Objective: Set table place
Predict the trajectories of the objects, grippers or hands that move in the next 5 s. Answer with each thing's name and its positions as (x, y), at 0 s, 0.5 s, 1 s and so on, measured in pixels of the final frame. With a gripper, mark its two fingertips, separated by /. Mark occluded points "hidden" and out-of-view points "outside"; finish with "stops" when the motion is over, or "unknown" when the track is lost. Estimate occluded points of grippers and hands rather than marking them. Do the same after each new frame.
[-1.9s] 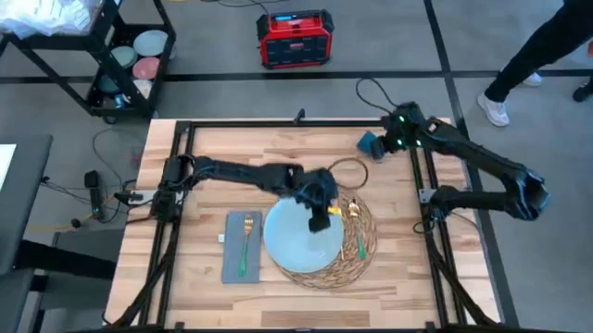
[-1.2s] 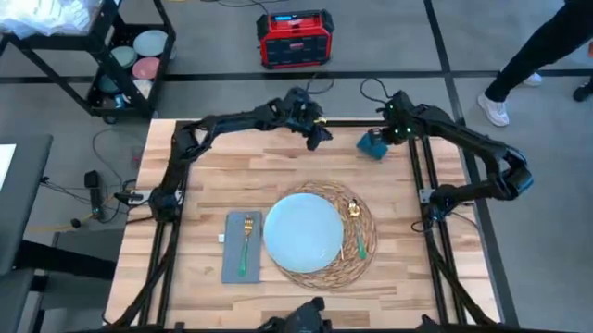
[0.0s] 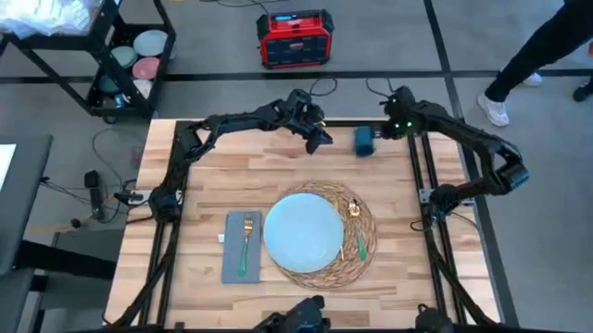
dark blue cup: (364, 142) (365, 145) (366, 147) (351, 153) (345, 153) (346, 148) (356, 147) (365, 149) (370, 153) stops
right gripper: (372, 136)/(372, 129) (370, 134)/(369, 124) (372, 135)/(371, 125) (364, 143)/(366, 128) (363, 141)/(368, 129) (358, 135)/(367, 123) (361, 131)/(369, 116) (367, 133)/(373, 116) (375, 139)/(376, 123) (382, 144)/(379, 129) (380, 143)/(375, 127)

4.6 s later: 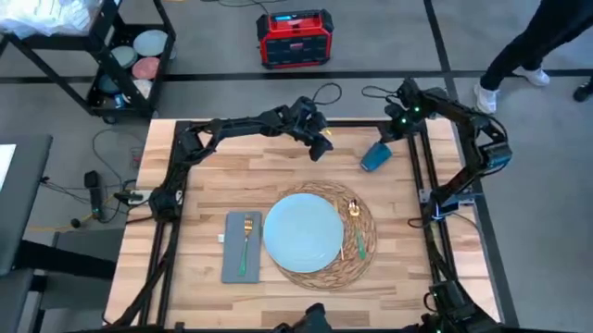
dark blue cup: (375, 157) (375, 162) (382, 187) (375, 194) (371, 194) (372, 183) (386, 173) (387, 172) (374, 174) (367, 175) (363, 173)
left gripper: (331, 150)/(334, 148) (330, 151)/(332, 149) (329, 158)/(332, 156) (331, 163)/(334, 162) (331, 167)/(334, 164) (330, 168)/(332, 166) (323, 171)/(326, 169) (298, 185)/(302, 184) (279, 196)/(284, 196) (275, 197)/(280, 197) (274, 197)/(279, 197)
right gripper: (380, 142)/(378, 127) (378, 146)/(374, 129) (372, 162)/(370, 143) (376, 192)/(377, 176) (375, 203)/(377, 187) (371, 192)/(378, 178) (383, 181)/(391, 168) (383, 177)/(393, 167) (368, 177)/(381, 174) (360, 175)/(373, 176) (357, 173)/(370, 176)

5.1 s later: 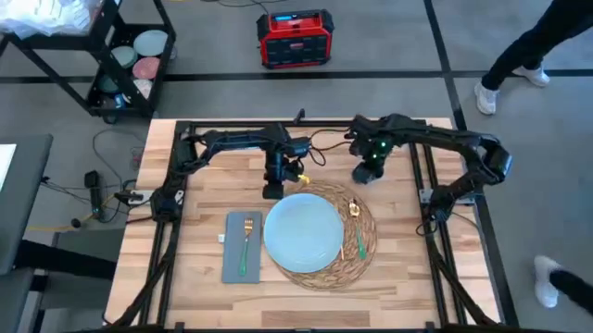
left gripper: (274, 197)/(279, 197) (271, 196)/(276, 196) (258, 206)/(262, 206) (241, 227)/(246, 225) (239, 236)/(244, 234) (251, 238)/(255, 236) (281, 245)/(285, 242) (290, 247)/(293, 243) (299, 249)/(302, 244) (293, 251)/(295, 245) (267, 254)/(271, 249)
right gripper: (356, 172)/(369, 176) (353, 168)/(368, 174) (362, 188)/(373, 194) (372, 220)/(376, 224) (369, 228)/(372, 231) (365, 230)/(369, 232) (364, 227)/(368, 229) (358, 227)/(361, 227) (353, 227)/(355, 226) (348, 225)/(350, 221) (348, 222)/(350, 216)

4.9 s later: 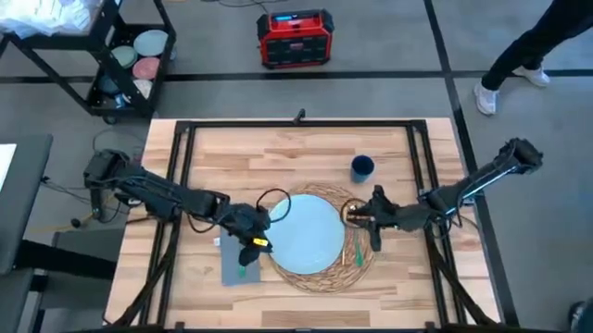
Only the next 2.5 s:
left gripper: (269, 253)/(272, 247) (260, 260)/(264, 255) (252, 260)/(256, 255) (241, 253)/(245, 249) (224, 250)/(230, 246) (213, 252)/(220, 247)
right gripper: (347, 220)/(348, 214) (356, 231)/(356, 225) (360, 231)/(361, 226) (360, 230)/(361, 225) (369, 244)/(368, 239) (382, 265)/(377, 260)

